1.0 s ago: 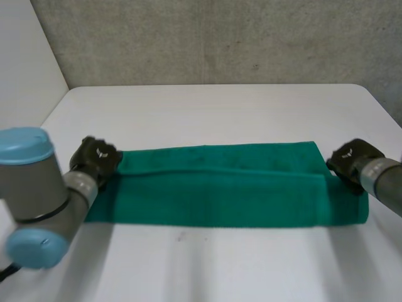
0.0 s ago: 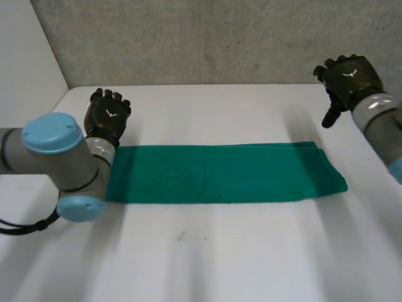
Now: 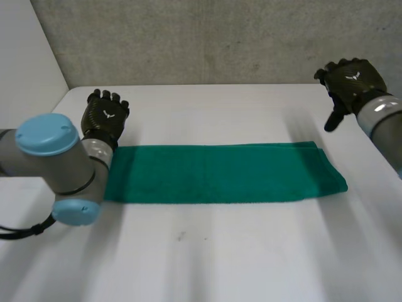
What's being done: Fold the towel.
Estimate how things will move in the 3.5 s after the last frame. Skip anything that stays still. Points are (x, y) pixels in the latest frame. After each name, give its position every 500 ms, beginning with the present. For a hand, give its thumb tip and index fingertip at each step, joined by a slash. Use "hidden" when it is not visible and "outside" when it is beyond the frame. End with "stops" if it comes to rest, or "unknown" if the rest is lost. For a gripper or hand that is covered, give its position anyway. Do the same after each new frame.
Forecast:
green towel: (220, 174) (246, 176) (271, 179) (222, 181) (221, 184) (209, 184) (194, 187) (196, 186)
left robot hand: (115, 147)/(126, 105) (114, 165)/(125, 118) (114, 184)/(125, 130) (119, 184)/(133, 126) (164, 176)/(180, 115) (157, 178)/(173, 118) (161, 190)/(171, 131) (177, 220)/(182, 166)
right robot hand: (328, 129)/(317, 76) outside outside (178, 174)/(165, 159) (284, 208)/(260, 161) (251, 189)/(235, 153) (209, 202)/(190, 153) (225, 203)/(212, 158)

